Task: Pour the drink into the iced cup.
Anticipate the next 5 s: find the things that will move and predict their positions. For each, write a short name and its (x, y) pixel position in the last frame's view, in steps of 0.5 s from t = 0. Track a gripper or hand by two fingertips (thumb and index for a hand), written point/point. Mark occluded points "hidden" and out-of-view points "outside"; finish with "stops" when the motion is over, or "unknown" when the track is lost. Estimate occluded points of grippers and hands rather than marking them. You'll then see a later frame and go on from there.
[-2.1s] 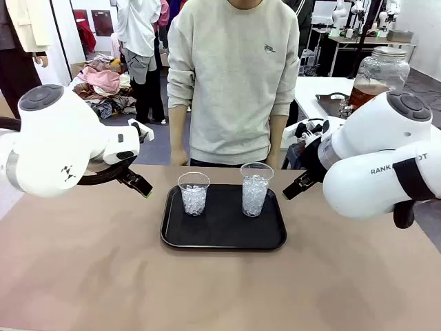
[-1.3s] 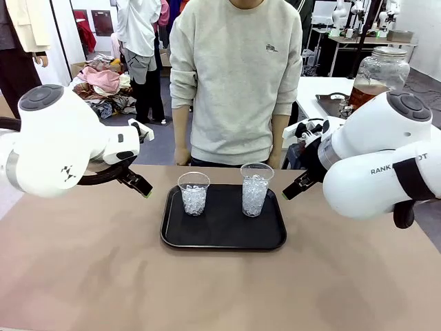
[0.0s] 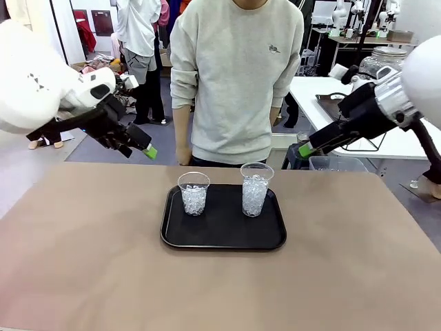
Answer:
hand on the left: (189, 163)/(185, 168) (189, 164)/(184, 169) (187, 164)/(182, 170) (186, 164)/(181, 170) (188, 164)/(183, 169) (190, 164)/(185, 169) (188, 164)/(183, 168) (189, 154)/(184, 156) (201, 129)/(198, 132) (234, 136)/(241, 150) (244, 143)/(254, 162)
hand on the right: outside (268, 166)/(272, 172) (267, 166)/(271, 172) (266, 166)/(271, 171) (267, 166)/(272, 171) (270, 166)/(274, 172) (270, 166)/(274, 172) (268, 165)/(272, 171) (263, 163)/(267, 168) (257, 161)/(261, 165) (252, 161)/(257, 165)
robot's left gripper: (152, 155)/(131, 154) (151, 154)/(130, 158) (150, 153)/(128, 158) (143, 142)/(124, 158) (140, 134)/(127, 158) (143, 128)/(136, 154) stops
robot's right gripper: (323, 150)/(304, 150) (325, 155)/(307, 150) (323, 160)/(305, 152) (328, 158)/(314, 133) (328, 153)/(321, 122) (323, 159)/(320, 128) stops

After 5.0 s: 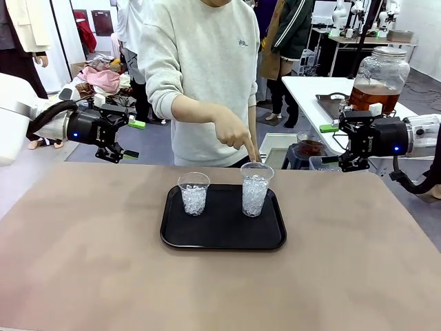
hand on the right: (252, 161)/(257, 165) (254, 161)/(258, 165) (258, 162)/(262, 167) (262, 164)/(266, 170) (266, 167)/(269, 172) stops
robot's right gripper: (322, 160)/(321, 129) (322, 160)/(321, 129) (320, 157)/(320, 132) (315, 163)/(319, 148) (315, 164)/(320, 149) (310, 160)/(317, 154) (304, 161)/(312, 170) (297, 160)/(301, 172) (298, 160)/(302, 172) (293, 165)/(299, 180) (289, 171)/(294, 188)

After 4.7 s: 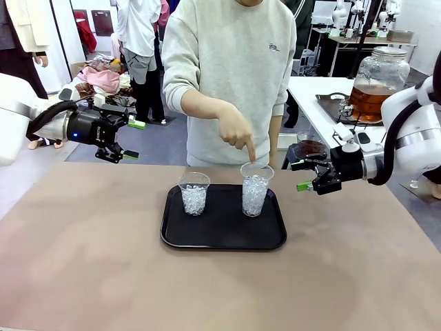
hand on the left: (245, 143)/(253, 163) (244, 139)/(253, 155) (205, 129)/(203, 134) (196, 149)/(193, 154) (187, 168)/(183, 174) stops
robot's right gripper: (292, 168)/(297, 185) (286, 172)/(291, 189) (282, 174)/(288, 190) (282, 174)/(288, 191) (277, 178)/(282, 195) (267, 179)/(273, 196) (264, 180)/(270, 197) (261, 180)/(267, 197) (257, 180)/(264, 198) (254, 180)/(260, 198) (248, 179)/(253, 195)

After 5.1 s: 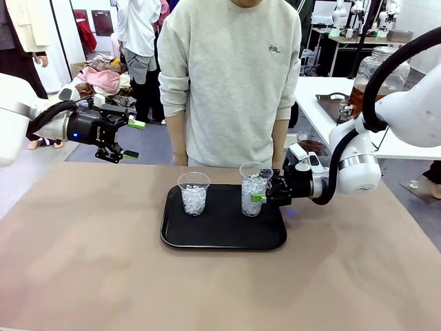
tall clear plastic cup with ice: (254, 190) (254, 190) (252, 190) (256, 168) (260, 147) (260, 140) stops
hand on the left: (187, 168)/(182, 174) (187, 168)/(182, 174) (187, 168)/(182, 174) (185, 168)/(181, 174) (184, 168)/(179, 174) (182, 168)/(177, 173) (179, 168)/(174, 173) stops
hand on the right: (271, 169)/(275, 174) (271, 169)/(275, 174) (271, 169)/(275, 174) (271, 169)/(274, 174) (270, 169)/(273, 174) (267, 168)/(271, 174) (254, 138)/(262, 143) (237, 102)/(259, 104) (240, 119)/(271, 117) (243, 122)/(272, 121) (243, 122)/(271, 120)
robot's right gripper: (247, 179)/(251, 195) (244, 179)/(248, 195) (241, 181)/(244, 193) (243, 171)/(247, 182) (248, 141)/(254, 149) (248, 131)/(254, 139) stops

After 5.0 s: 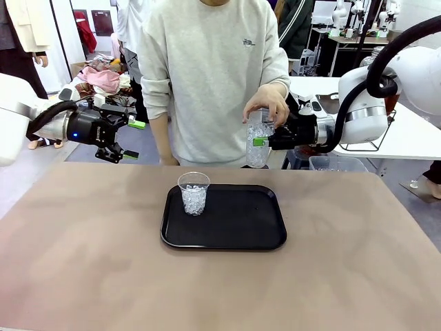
tall clear plastic cup with ice: (260, 139) (260, 139) (256, 138) (257, 137) (258, 137) (259, 136) (260, 134) (261, 132) (280, 126) (306, 125) (314, 125)
hand on the left: (178, 166)/(174, 172) (181, 166)/(176, 172) (180, 166)/(175, 172) (180, 166)/(175, 172) (179, 166)/(174, 172) (180, 166)/(175, 172) (181, 166)/(176, 172) (182, 166)/(177, 172) (208, 162)/(204, 168) (284, 140)/(285, 145) (326, 114)/(334, 116)
hand on the right: (243, 122)/(271, 120) (243, 122)/(269, 120) (241, 121)/(266, 117) (243, 119)/(266, 116) (244, 118)/(266, 114) (247, 116)/(268, 113) (251, 113)/(272, 114) (255, 110)/(276, 114) (274, 105)/(294, 114) (299, 115)/(319, 113) (307, 115)/(325, 114)
robot's right gripper: (248, 131)/(254, 139) (248, 131)/(254, 139) (257, 132)/(265, 142) (281, 140)/(288, 151) (299, 155)/(309, 170) (303, 160)/(312, 175) stops

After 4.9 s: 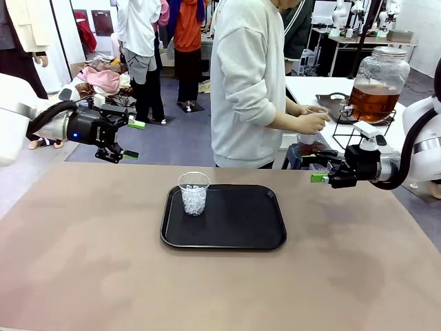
tall clear plastic cup with ice: (311, 124) (323, 127) (330, 127) stops
hand on the left: (322, 117)/(330, 119) (341, 106)/(348, 104) (347, 101)/(353, 96) (348, 100)/(353, 96) (352, 100)/(356, 97) (354, 102)/(357, 97) (354, 102)/(357, 97) (354, 102)/(358, 97) (354, 101)/(357, 96) stops
hand on the right: (305, 114)/(324, 114) (315, 118)/(331, 116) (323, 118)/(337, 114) (327, 116)/(340, 112) stops

